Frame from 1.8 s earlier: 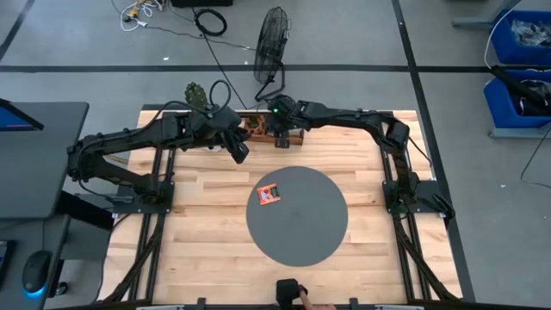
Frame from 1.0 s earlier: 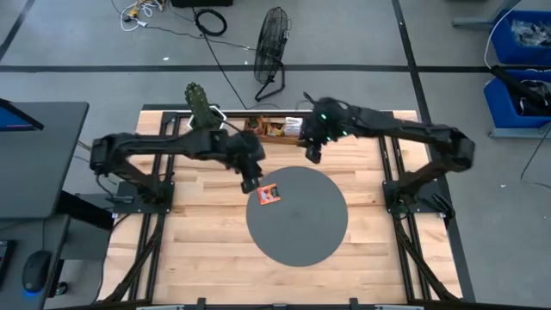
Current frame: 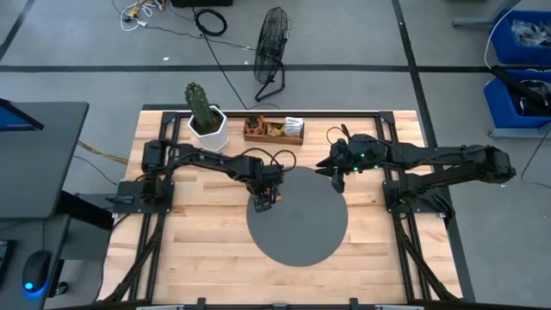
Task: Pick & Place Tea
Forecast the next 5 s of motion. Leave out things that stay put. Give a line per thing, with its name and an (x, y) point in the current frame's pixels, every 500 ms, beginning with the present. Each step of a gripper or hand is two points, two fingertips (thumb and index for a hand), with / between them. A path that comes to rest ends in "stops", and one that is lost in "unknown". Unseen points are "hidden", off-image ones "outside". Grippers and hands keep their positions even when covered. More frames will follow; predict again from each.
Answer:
orange tea packet: (269, 195) (276, 176) (282, 157) (288, 138) (294, 136) (298, 134) (299, 147) (301, 164) (297, 164) (293, 164) hidden
robot's left gripper: (261, 188)/(264, 200) (263, 192)/(264, 198) (270, 177)/(271, 178) (285, 141)/(287, 143) (296, 141)/(297, 142) (295, 141)/(297, 143) (294, 143)/(296, 146) (292, 140)/(297, 151) (290, 150)/(294, 161) (290, 155)/(292, 162) (290, 156)/(290, 156)
robot's right gripper: (315, 171)/(316, 166) (315, 170)/(316, 164) (313, 167)/(314, 162) (306, 152)/(308, 149) (299, 143)/(302, 139) (300, 139)/(301, 138) (302, 142)/(302, 142) (306, 166)/(306, 166) (304, 166)/(304, 166) (298, 167)/(298, 167) (297, 166)/(297, 166)

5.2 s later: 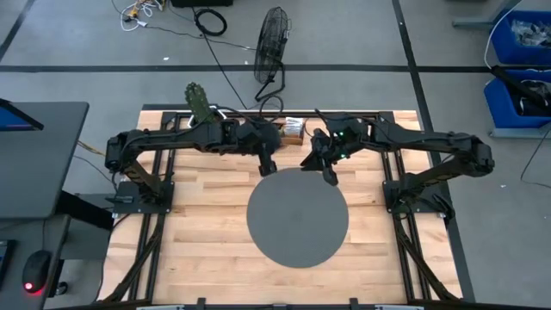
human hand on the left: outside outside outside outside outside outside outside (2, 277)/(20, 266) (14, 274)/(30, 257) stops
robot's left gripper: (281, 149)/(281, 149) (267, 126)/(267, 126) (260, 126)/(260, 126) (257, 126)/(257, 126) (256, 128)/(256, 128) (255, 126)/(255, 126) (253, 122)/(255, 129) (262, 128)/(266, 135) (281, 178)/(282, 178) (247, 161)/(247, 161) (221, 157)/(221, 157)
robot's right gripper: (301, 169)/(300, 165) (308, 174)/(307, 166) (304, 169)/(304, 161) (301, 165)/(302, 158) (300, 164)/(300, 156) (300, 164)/(300, 156) (300, 163)/(300, 156) (304, 157)/(305, 149) (313, 159)/(314, 151) (317, 172)/(318, 165) (315, 171)/(316, 164)

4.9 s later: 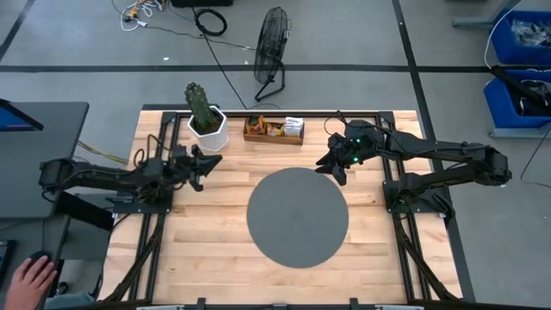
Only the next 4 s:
human hand on the left: (14, 276)/(30, 258) (13, 277)/(29, 259) (13, 277)/(29, 259) (7, 281)/(23, 262) (3, 279)/(20, 261) (2, 273)/(18, 257) stops
robot's left gripper: (223, 157)/(223, 157) (219, 161)/(219, 161) (212, 160)/(212, 161) stops
robot's right gripper: (315, 171)/(316, 164) (315, 171)/(317, 165) (315, 170)/(317, 164) (316, 170)/(317, 164) (337, 172)/(337, 171) (359, 159)/(359, 159) (374, 154)/(374, 154) (371, 159)/(371, 159) (345, 176)/(345, 176)

